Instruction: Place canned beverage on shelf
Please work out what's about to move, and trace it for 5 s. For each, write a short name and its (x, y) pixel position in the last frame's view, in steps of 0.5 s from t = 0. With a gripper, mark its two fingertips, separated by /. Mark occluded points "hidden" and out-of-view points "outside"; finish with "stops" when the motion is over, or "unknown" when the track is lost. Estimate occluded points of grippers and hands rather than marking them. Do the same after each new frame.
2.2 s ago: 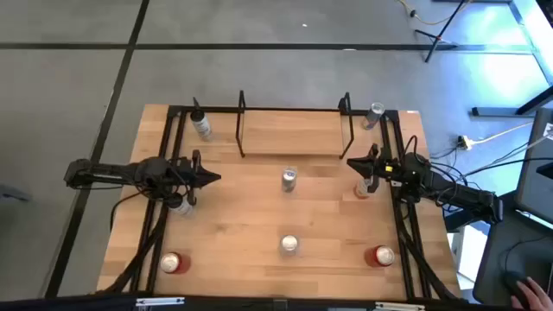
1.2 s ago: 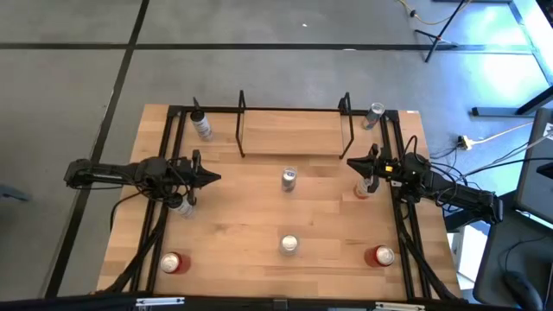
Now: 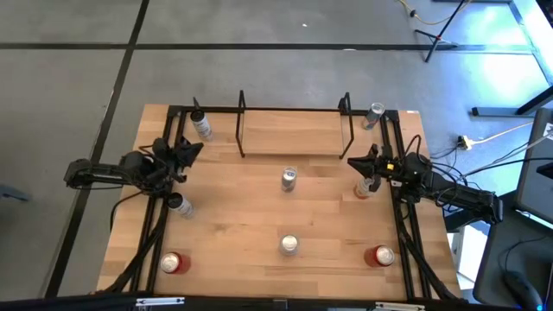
slim silver and blue can: (289, 180) (289, 180) (289, 180) (289, 180) (289, 180) (289, 179) (290, 175) (284, 155) (270, 119) (261, 117) (259, 119)
robot's left gripper: (203, 144)/(203, 144) (210, 132)/(210, 132) (251, 123)/(251, 123) (278, 130)/(284, 140) (294, 154)/(300, 170) (288, 167)/(295, 182) (289, 171)/(293, 181) (287, 139)/(290, 150) (266, 104)/(270, 115) (262, 111)/(265, 121) (261, 116)/(264, 126)
robot's right gripper: (348, 161)/(348, 160) (353, 147)/(353, 147) (353, 148)/(353, 147) (353, 148)/(353, 147) (351, 153)/(352, 148) stops

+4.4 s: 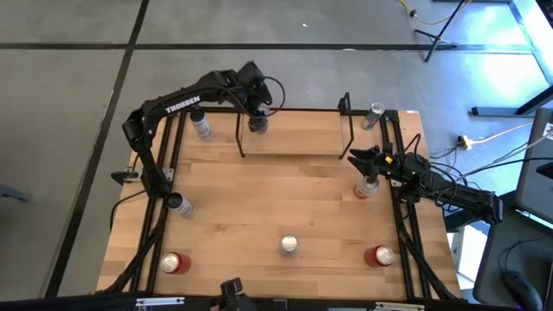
robot's left gripper: (262, 110)/(266, 120) (261, 116)/(264, 125) (259, 114)/(263, 125) (260, 115)/(264, 127) (257, 111)/(262, 124) (263, 98)/(268, 110) (259, 106)/(263, 120) (248, 106)/(252, 120) stops
robot's right gripper: (348, 158)/(350, 151) (348, 156)/(350, 150) (348, 156)/(350, 150) (349, 155)/(351, 149) (349, 154)/(352, 148) (353, 149)/(358, 141) (361, 127)/(375, 122) (365, 105)/(381, 103) (370, 102)/(386, 106) (372, 106)/(388, 109) (370, 108)/(386, 112)

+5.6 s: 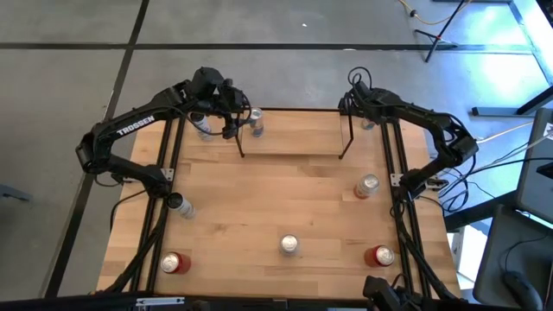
slim silver and blue can: (373, 116) (376, 117) (375, 91) (331, 104) (296, 156) (282, 175) (280, 175) (279, 175) stops
robot's left gripper: (250, 105)/(251, 121) (250, 105)/(251, 121) (248, 104)/(251, 119) (254, 119)/(257, 133) (245, 147)/(250, 161) (244, 152)/(251, 166) (244, 152)/(251, 165) (256, 154)/(262, 168) (274, 160)/(278, 174) (280, 164)/(284, 177) (279, 167)/(281, 177)
robot's right gripper: (368, 112)/(382, 115) (372, 111)/(382, 113) (374, 85)/(386, 84) (330, 104)/(340, 98) (293, 162)/(298, 153) (280, 173)/(286, 165) (274, 176)/(283, 164) (290, 166)/(298, 150) (320, 164)/(330, 150) (325, 169)/(335, 156) (323, 165)/(333, 152)

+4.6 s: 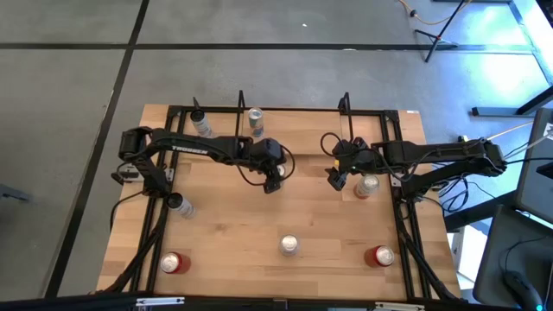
slim silver and blue can: (278, 175) (274, 177) (265, 161) (256, 144) (252, 136) (250, 135) stops
robot's left gripper: (280, 165)/(284, 179) (276, 166)/(278, 176) (261, 135)/(261, 146) (257, 126)/(257, 137) (254, 127)/(254, 138) (253, 125)/(254, 136) (253, 124)/(254, 136) (252, 120)/(253, 137) (257, 110)/(259, 127) (261, 140)/(262, 157) (264, 163)/(264, 180)
robot's right gripper: (325, 169)/(336, 156) (323, 165)/(333, 152) (319, 164)/(330, 150) (317, 163)/(327, 150) (314, 161)/(325, 149) (314, 161)/(325, 149) (314, 161)/(325, 149) (314, 161)/(325, 149) (314, 165)/(323, 152) (333, 176)/(341, 162) (360, 183)/(373, 173)

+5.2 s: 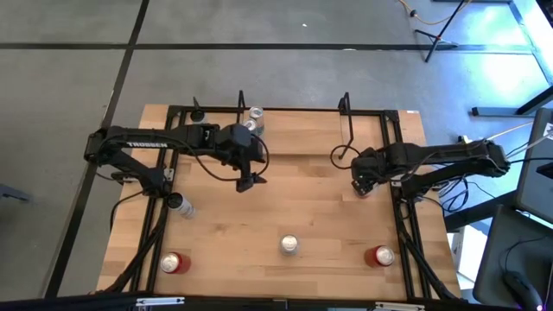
white and red can: (366, 187) (366, 187) (348, 188) (317, 187) (317, 187) (317, 187) (317, 187) (314, 183) (311, 180) (305, 171) (294, 154)
robot's left gripper: (265, 163)/(266, 181) (266, 163)/(267, 181) (266, 168)/(267, 186) (263, 169)/(265, 187) (262, 172)/(265, 189) (262, 172)/(265, 188) (262, 172)/(265, 188) (262, 171)/(266, 187) (261, 170)/(265, 186) (248, 158)/(252, 175) (246, 158)/(250, 174)
robot's right gripper: (363, 184)/(378, 174) (363, 188)/(376, 179) (349, 186)/(357, 177) (322, 186)/(326, 174) (317, 189)/(318, 176) (321, 189)/(323, 169) (322, 188)/(327, 172) (315, 191)/(318, 174) (311, 188)/(314, 175) (303, 171)/(306, 158) (294, 147)/(298, 134)

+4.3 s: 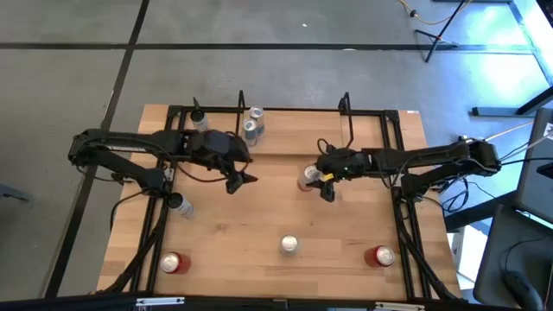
white and red can: (309, 178) (298, 161) (287, 144) (276, 127) stops
robot's left gripper: (253, 162)/(257, 178) (246, 158)/(250, 174) (245, 158)/(248, 174) (245, 154)/(248, 170) (246, 154)/(248, 170) (246, 154)/(249, 171) (248, 169)/(250, 187) (247, 192)/(250, 209) (242, 214)/(242, 234) (238, 224)/(238, 245) (238, 234)/(238, 256)
robot's right gripper: (306, 182)/(309, 169) (299, 153)/(303, 140) (286, 137)/(290, 126) (273, 129)/(278, 119) (272, 130)/(279, 114) (284, 121)/(289, 106) (292, 164)/(292, 145) (302, 213)/(300, 193) (300, 234)/(299, 214) (292, 255)/(292, 233) (288, 253)/(289, 232)

